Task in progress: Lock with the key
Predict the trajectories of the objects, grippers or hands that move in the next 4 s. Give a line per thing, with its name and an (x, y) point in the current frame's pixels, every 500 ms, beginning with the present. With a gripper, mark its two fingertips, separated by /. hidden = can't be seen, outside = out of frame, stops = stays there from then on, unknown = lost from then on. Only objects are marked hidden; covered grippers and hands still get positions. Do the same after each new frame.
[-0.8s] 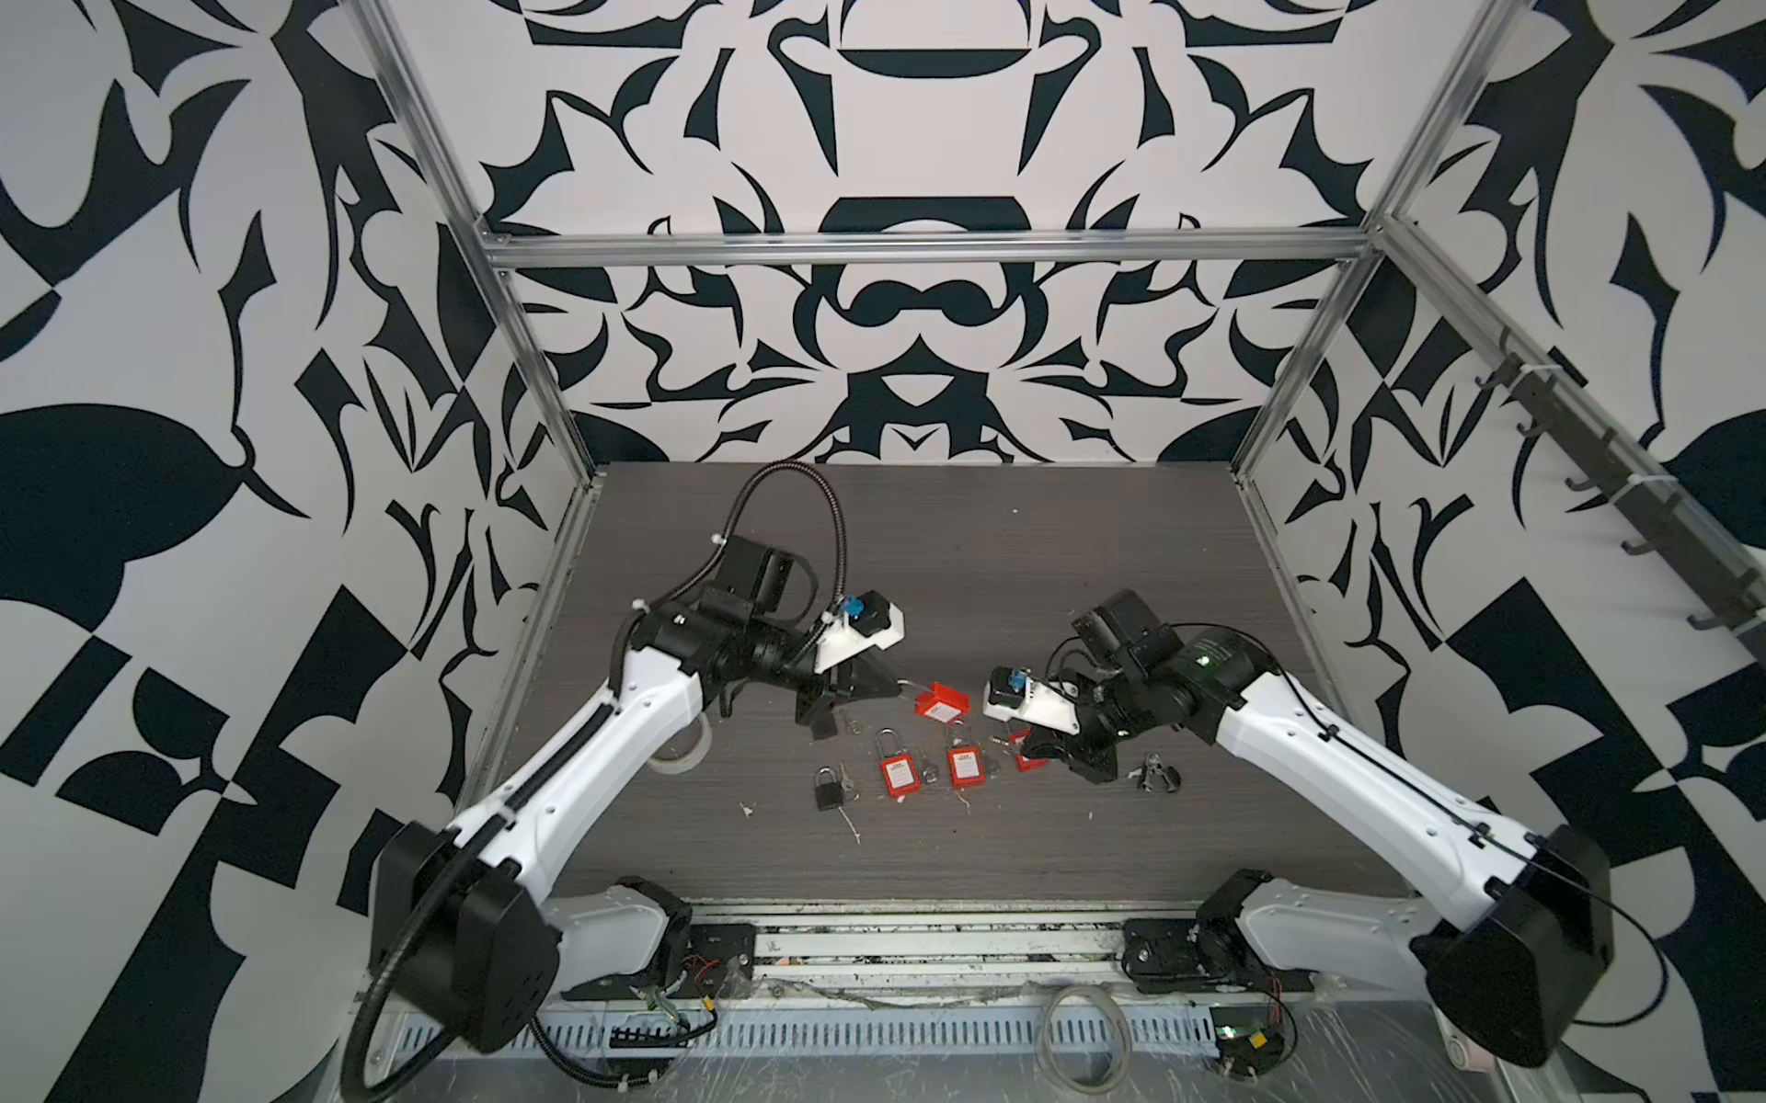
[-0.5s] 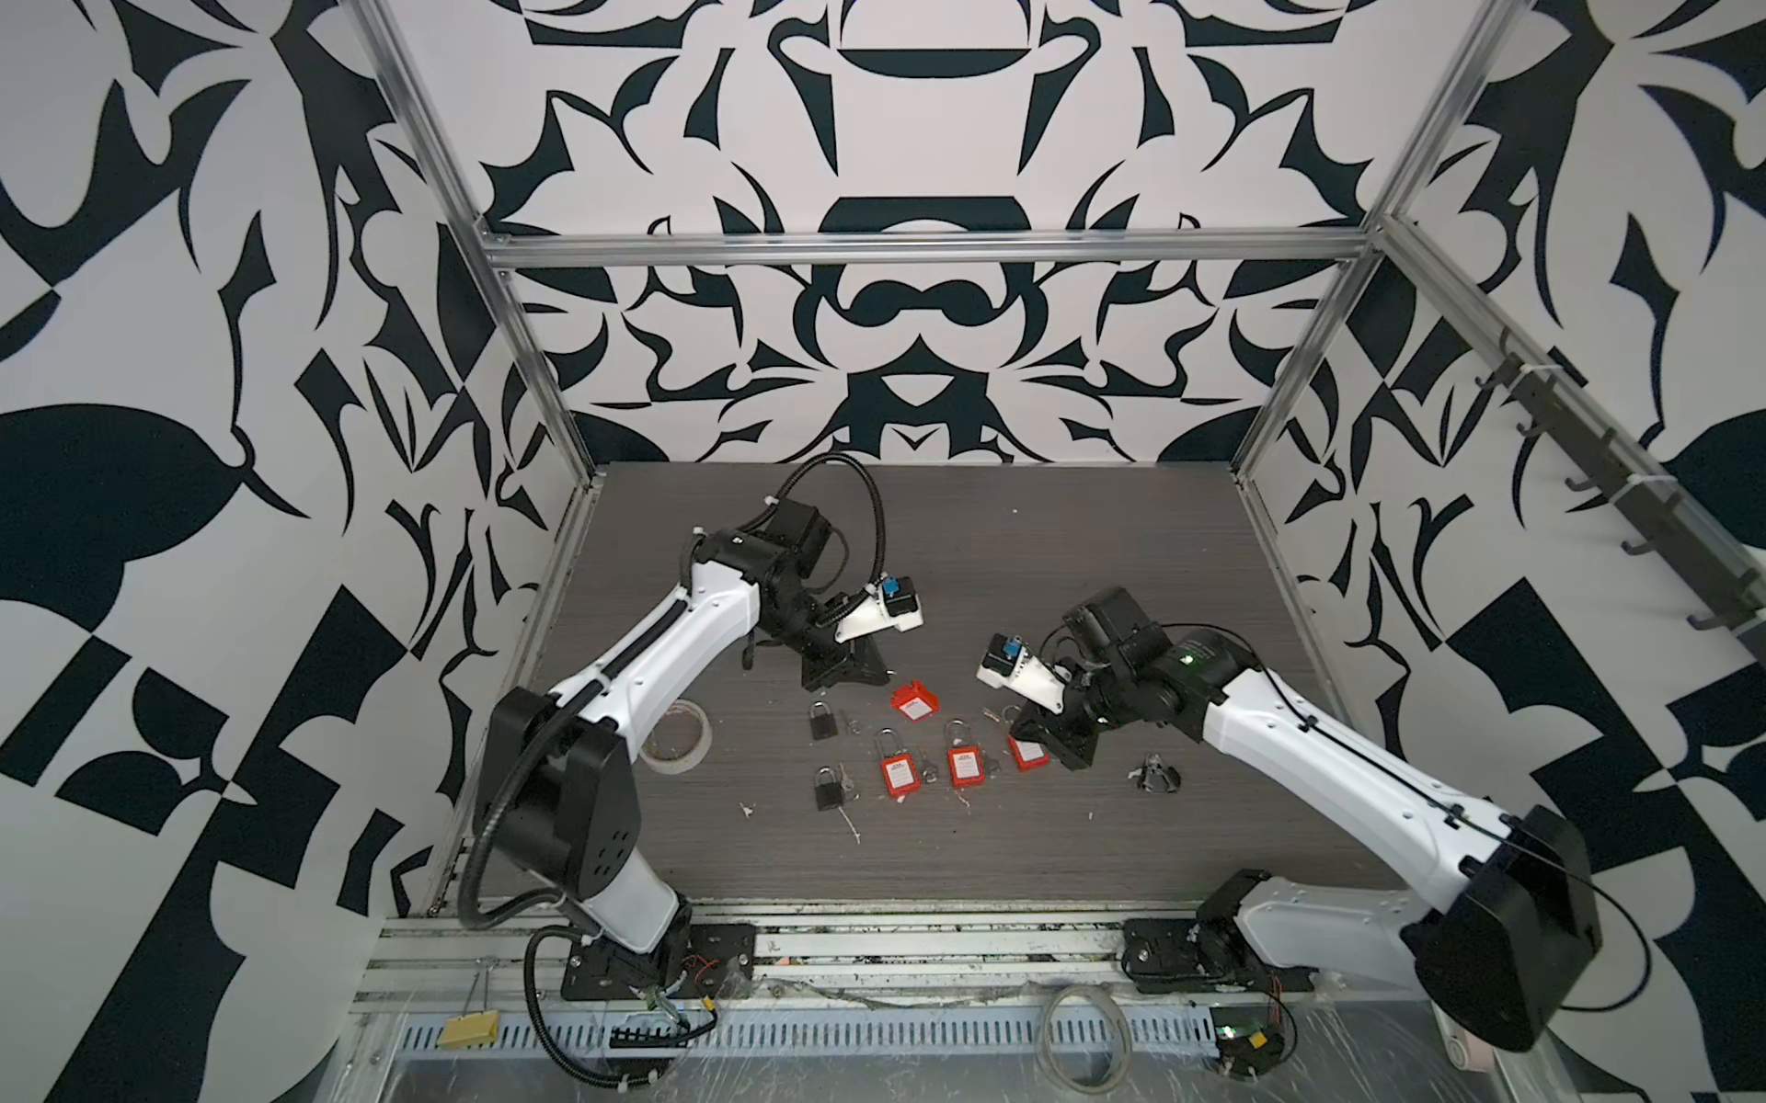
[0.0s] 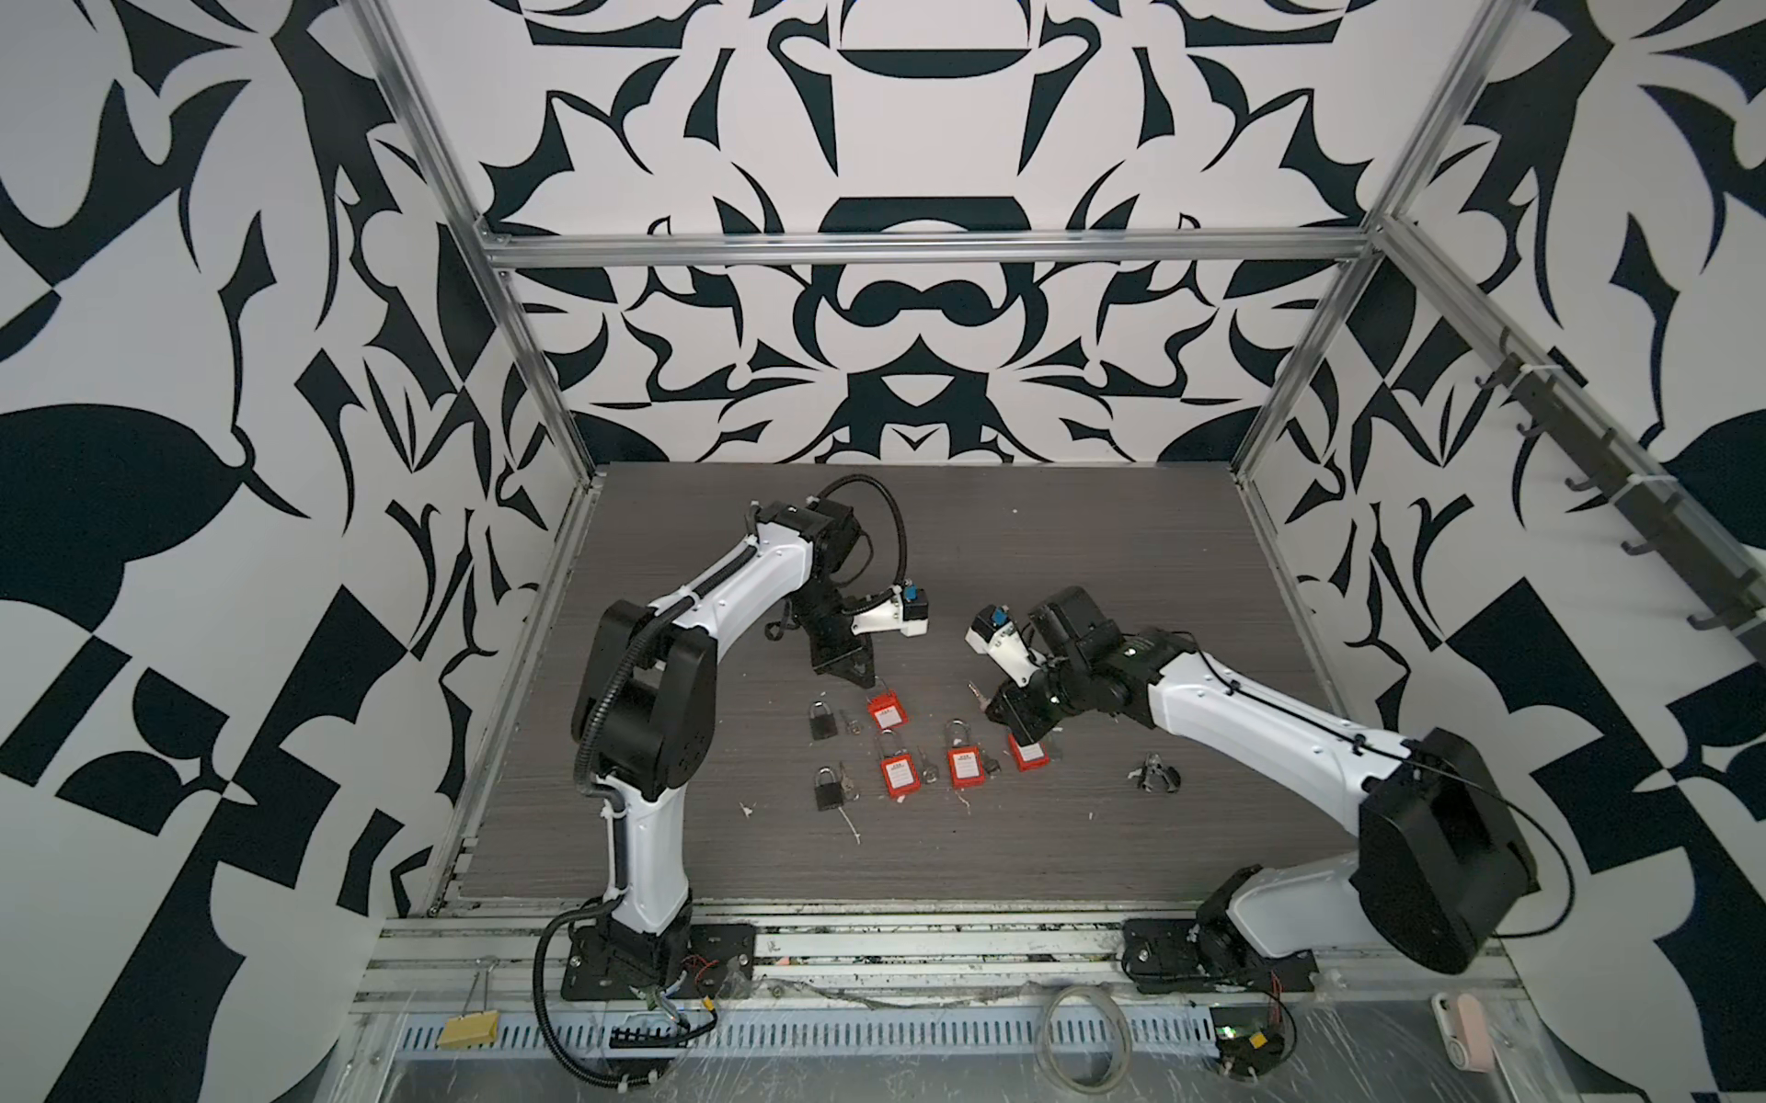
small key: (980, 700) (958, 722) (952, 724) (933, 719) (911, 714) stops
robot's left gripper: (869, 682)/(869, 685) (866, 681)/(867, 683) (867, 659)/(870, 674) (848, 586)/(865, 612) (801, 606)/(833, 635) (717, 643)/(778, 659) (671, 650)/(737, 650) (670, 622)/(737, 621) (682, 620)/(747, 622)
robot's right gripper: (989, 715)/(990, 714) (959, 721)/(961, 721) (951, 722)/(953, 722) (936, 709)/(938, 709) (905, 719)/(933, 712) (994, 647)/(1059, 620) (1092, 615)/(1162, 607) (1104, 652)/(1171, 647) (1105, 639)/(1174, 637)

